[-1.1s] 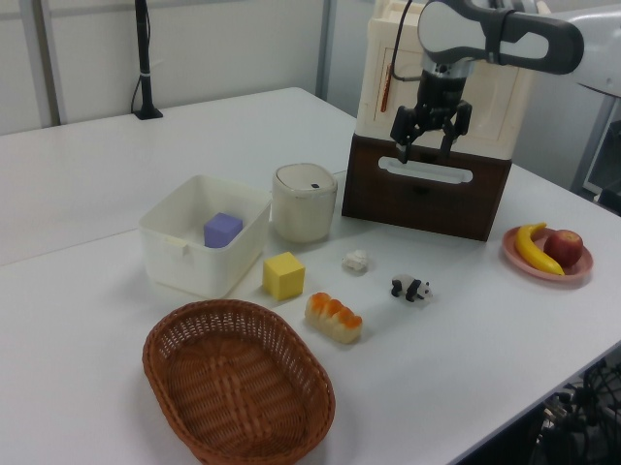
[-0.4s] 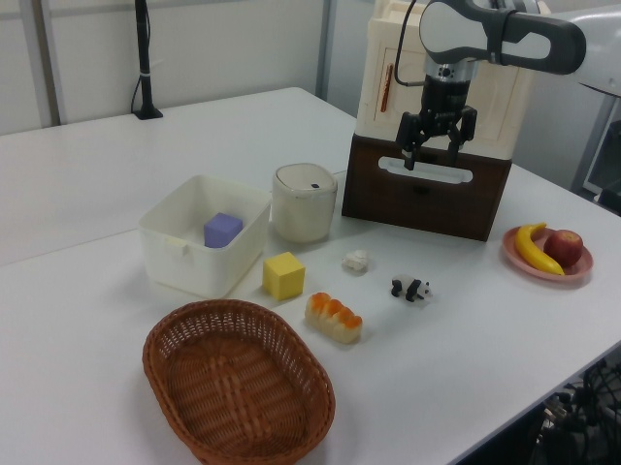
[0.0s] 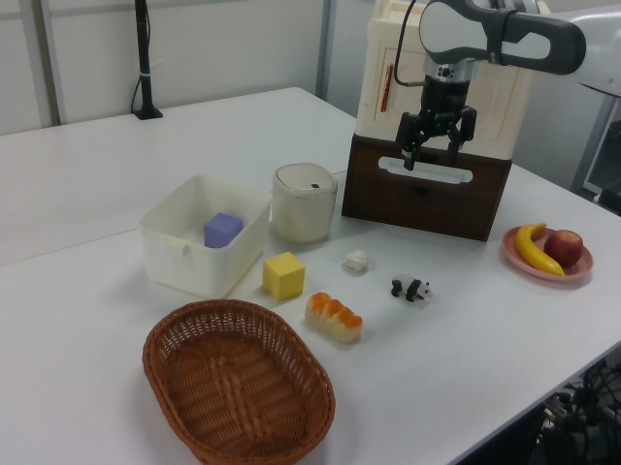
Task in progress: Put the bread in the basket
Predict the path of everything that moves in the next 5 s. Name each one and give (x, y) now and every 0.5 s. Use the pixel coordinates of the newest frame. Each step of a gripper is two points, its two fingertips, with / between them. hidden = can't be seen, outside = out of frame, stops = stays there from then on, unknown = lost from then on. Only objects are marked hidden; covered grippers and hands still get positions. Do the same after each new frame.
bread roll with orange top: (334, 318) (334, 318) (334, 318) (334, 318) (334, 318) (334, 318) (325, 321) (323, 314) (319, 281) (264, 300) (212, 371)
gripper: (449, 163)/(411, 169) (443, 173)/(405, 180) (447, 183)/(413, 193) (429, 201)/(398, 213) (375, 260)/(348, 279) (365, 289)/(340, 310) (344, 315)/(317, 338) (329, 326)/(318, 336) (326, 284)/(321, 288) (271, 306)/(257, 315) (275, 307)/(233, 333)

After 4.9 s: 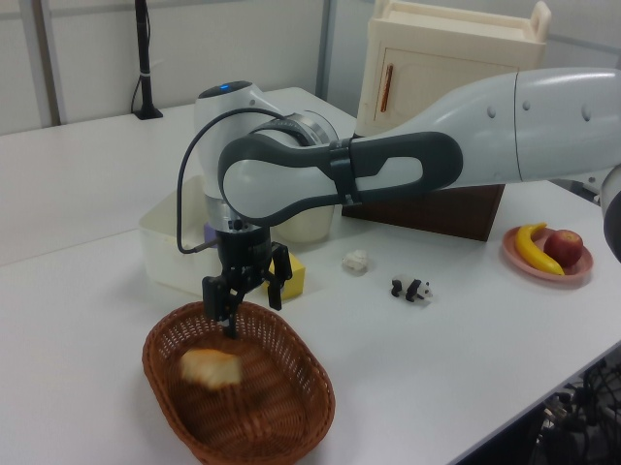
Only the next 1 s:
bread roll with orange top: (211, 369) (223, 383) (219, 388)
gripper: (274, 309)/(233, 334) (319, 249)/(279, 266) (400, 181)/(362, 188)

